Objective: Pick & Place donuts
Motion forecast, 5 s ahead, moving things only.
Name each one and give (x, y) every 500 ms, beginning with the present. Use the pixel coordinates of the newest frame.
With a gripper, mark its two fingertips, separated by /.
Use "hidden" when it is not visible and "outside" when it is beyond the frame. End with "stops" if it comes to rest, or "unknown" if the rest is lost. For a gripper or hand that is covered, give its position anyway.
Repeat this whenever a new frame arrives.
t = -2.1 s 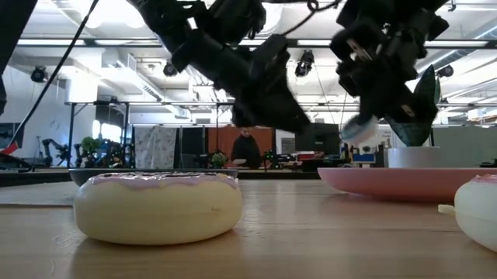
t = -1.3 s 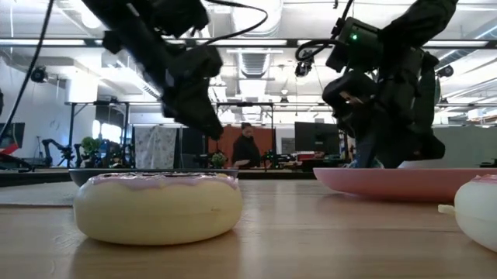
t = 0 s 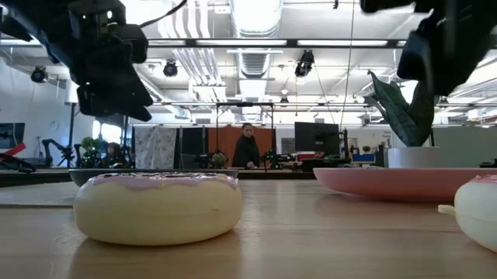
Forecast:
pink-frosted donut: (483, 213) (483, 213) (483, 213) (481, 214) (474, 216) (466, 219) (305, 103) (240, 67) (237, 66) (240, 67) (242, 69)
robot's left gripper: (149, 113)/(151, 103) (143, 111)/(146, 99) (145, 111)/(148, 100) (146, 109)/(149, 98) (146, 109)/(149, 98) (149, 108)/(151, 98) (168, 49)/(167, 36) (185, 14)/(180, 22) (197, 39)/(193, 51) (212, 40)/(211, 50) (210, 37)/(208, 48)
robot's right gripper: (457, 67)/(441, 96) outside/(457, 181) outside/(476, 199) outside outside outside (306, 86)/(307, 88) (248, 75)/(249, 77) (250, 75)/(251, 77) stops

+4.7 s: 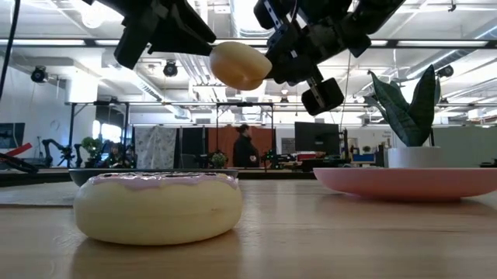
pink-frosted donut: (241, 66) (243, 71) (245, 74) (245, 72) (247, 69) (249, 66) (249, 66) (245, 71) (204, 100) (150, 134) (118, 154)
robot's left gripper: (212, 39)/(211, 50) (211, 39)/(210, 49) (209, 33)/(209, 45) (209, 17)/(217, 25) (214, 40)/(210, 56) (230, 55)/(226, 72) (238, 52)/(236, 67) (237, 60)/(237, 66) (200, 94)/(199, 99) (138, 132)/(135, 136) (112, 150)/(108, 154)
robot's right gripper: (252, 73)/(252, 75) (255, 83)/(256, 84) (255, 82)/(256, 83) (255, 80)/(256, 82) (258, 76)/(259, 78) (259, 72)/(260, 74) (259, 72)/(260, 74) (254, 75)/(258, 81) (251, 44)/(262, 70) (270, 42)/(282, 67) (270, 46)/(282, 71)

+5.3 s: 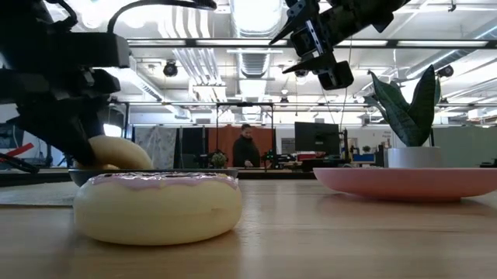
pink-frosted donut: (113, 157) (111, 168) stops
green-frosted donut: hidden hidden hidden hidden hidden hidden hidden (129, 64) (140, 77) (151, 86) (161, 106)
robot's left gripper: (104, 155)/(94, 162) (109, 124)/(93, 126) outside outside outside outside (91, 62)/(91, 62) (138, 66)/(138, 66) (137, 78)/(137, 78) (153, 81)/(153, 81) (142, 98)/(144, 95)
robot's right gripper: (270, 46)/(282, 71) (278, 55)/(291, 79) (281, 47)/(293, 73) (279, 48)/(291, 74) (280, 45)/(292, 72) (282, 41)/(294, 68) outside/(224, 35) outside/(166, 42) (163, 43)/(179, 78) (160, 68)/(176, 99) (165, 93)/(172, 106)

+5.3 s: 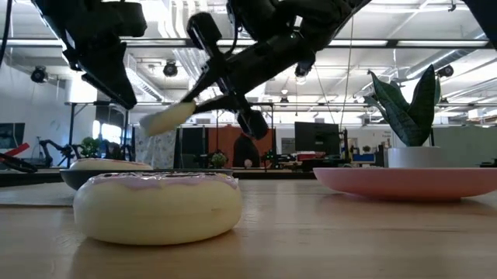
green-frosted donut: (168, 119) (162, 146) (159, 161) (170, 164) (174, 165) (175, 165) (175, 165) (175, 165) (175, 165) hidden hidden
purple-frosted donut: (158, 208) (158, 208) (158, 208) (158, 208) (158, 208) (158, 208) (158, 208) (166, 200) (173, 187) (178, 172) (181, 160)
robot's left gripper: (132, 103)/(135, 101) (129, 84)/(134, 79) (120, 87)/(125, 83) (110, 98)/(115, 93) (113, 93)/(118, 87) (121, 87)/(127, 79) (121, 87)/(127, 78) (121, 87)/(127, 79) (119, 88)/(126, 80) (117, 89)/(124, 81) (135, 92)/(140, 84)
robot's right gripper: (176, 109)/(178, 112) (180, 150)/(182, 152) (166, 154)/(169, 157) (175, 150)/(191, 162) (203, 102)/(210, 117) (216, 132)/(228, 160) (191, 149)/(210, 170) (175, 200)/(199, 214) (203, 211)/(206, 213) (189, 144)/(190, 145) (189, 159)/(200, 166)

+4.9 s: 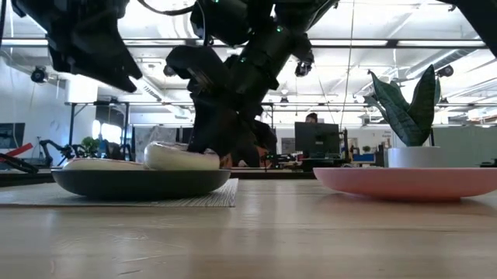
purple-frosted donut: (182, 160) (180, 158) (182, 155) (172, 164) stops
robot's left gripper: (135, 85)/(140, 75) (147, 119)/(152, 112) (150, 149)/(156, 147) (145, 119)/(150, 113) (132, 55)/(134, 38) (153, 27)/(153, 3) (170, 1)/outside (133, 17)/outside (131, 26)/(120, 4) (121, 40)/(108, 19) (135, 78)/(129, 61)
robot's right gripper: (191, 160)/(198, 165) (184, 152)/(202, 162) (183, 131)/(199, 143) (193, 112)/(208, 124) (222, 24)/(231, 41) (273, 11)/(277, 34) outside outside/(382, 2) outside outside (403, 25)/(397, 35)

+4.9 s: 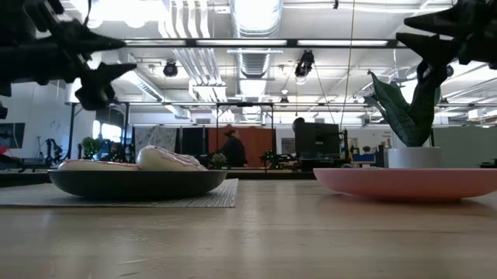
robot's left gripper: (135, 71)/(128, 55) (132, 77)/(126, 60) (116, 50)/(105, 30) (116, 54)/(105, 34) (108, 60)/(90, 48) (110, 59)/(94, 47) (112, 68)/(96, 56) stops
robot's right gripper: (404, 24)/(397, 34) (402, 27)/(396, 37) (402, 26)/(396, 36) (402, 27)/(396, 37) (402, 27)/(396, 37) (402, 27)/(396, 37) (402, 27)/(396, 37) (406, 21)/(399, 30) (407, 60)/(399, 65) (416, 55)/(407, 60) (415, 58)/(406, 62)

